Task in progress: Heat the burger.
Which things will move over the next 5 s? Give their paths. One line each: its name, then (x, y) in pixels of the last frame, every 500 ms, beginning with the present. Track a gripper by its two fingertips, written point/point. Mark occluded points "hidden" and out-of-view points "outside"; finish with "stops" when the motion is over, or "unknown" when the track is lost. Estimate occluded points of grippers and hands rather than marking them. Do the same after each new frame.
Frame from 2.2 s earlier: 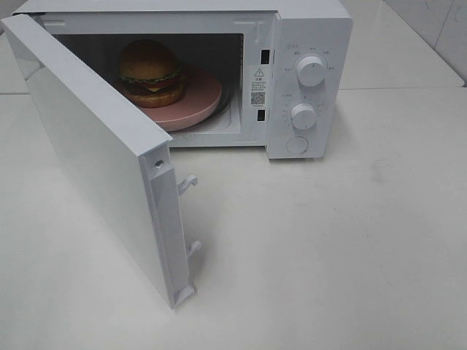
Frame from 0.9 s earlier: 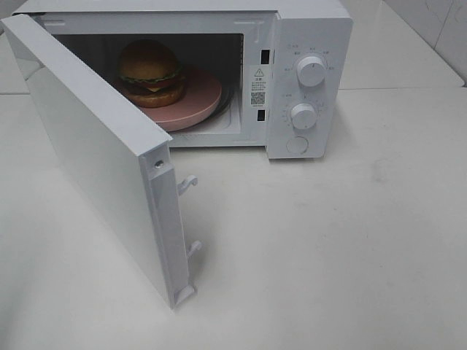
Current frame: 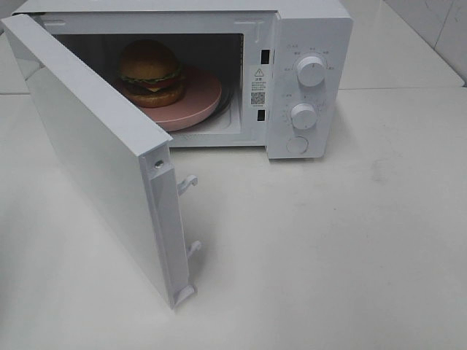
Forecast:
white microwave door: (102, 149) (102, 149) (102, 149) (120, 136) (137, 122) (147, 107) (149, 95) (150, 87) stops
left gripper: outside outside (28, 148)/(33, 155) (83, 137)/(87, 143) (137, 126)/(142, 131) (173, 105)/(179, 109) (196, 88)/(202, 91) (218, 78)/(224, 81) (225, 74)/(231, 77) (242, 122)/(249, 127) (214, 204)/(222, 206)

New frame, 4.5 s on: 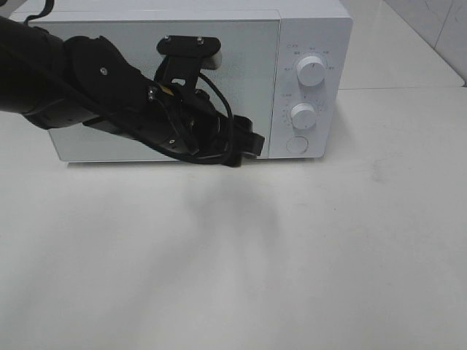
left gripper: (242, 122)/(249, 127) (214, 204)/(222, 206) (132, 221)/(140, 220) (14, 195)/(22, 192) outside outside outside outside outside outside outside

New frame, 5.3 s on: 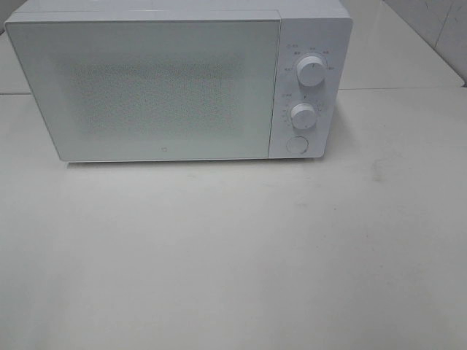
right gripper: outside outside outside outside (442, 114)/(449, 106) (399, 125)/(426, 123) (352, 136)/(401, 140) (315, 135)/(368, 137) (289, 131)/(342, 131) (283, 120)/(332, 120) (284, 113)/(329, 113)

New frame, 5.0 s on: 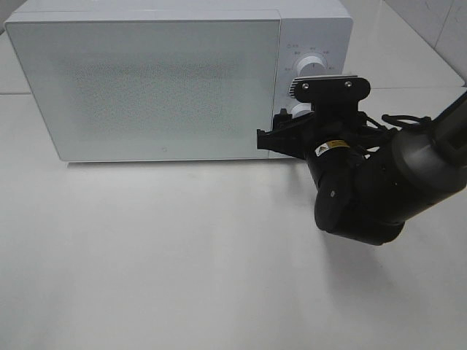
right gripper: (284, 113)/(328, 113) (278, 112)/(323, 112) (275, 114)/(322, 114) (276, 113)/(321, 114) (283, 113)/(320, 113) (291, 113)/(315, 116) (293, 109)/(313, 121) (299, 106)/(307, 126) (306, 104)/(301, 127) (308, 104)/(298, 127) (307, 103)/(297, 128)

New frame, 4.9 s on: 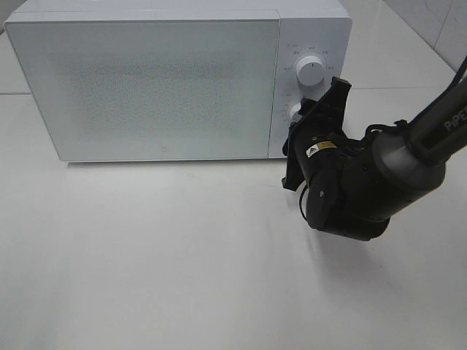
right gripper: (308, 104)/(298, 127) (301, 99)/(291, 135) (294, 100)/(291, 144) (279, 120)/(293, 158) (275, 148)/(305, 165) (329, 163)/(355, 172) (396, 182)/(407, 191) outside outside outside outside

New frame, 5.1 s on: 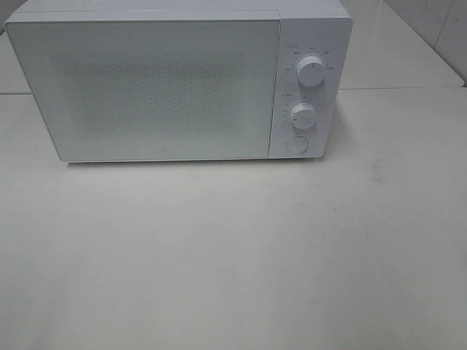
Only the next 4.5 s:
right gripper: outside outside (428, 109)/(433, 100) (414, 133)/(420, 128) (369, 140)/(376, 137) (325, 147)/(332, 146) (291, 154)/(298, 156) (303, 159)/(306, 165) (305, 164)/(306, 171) (305, 167)/(304, 174)

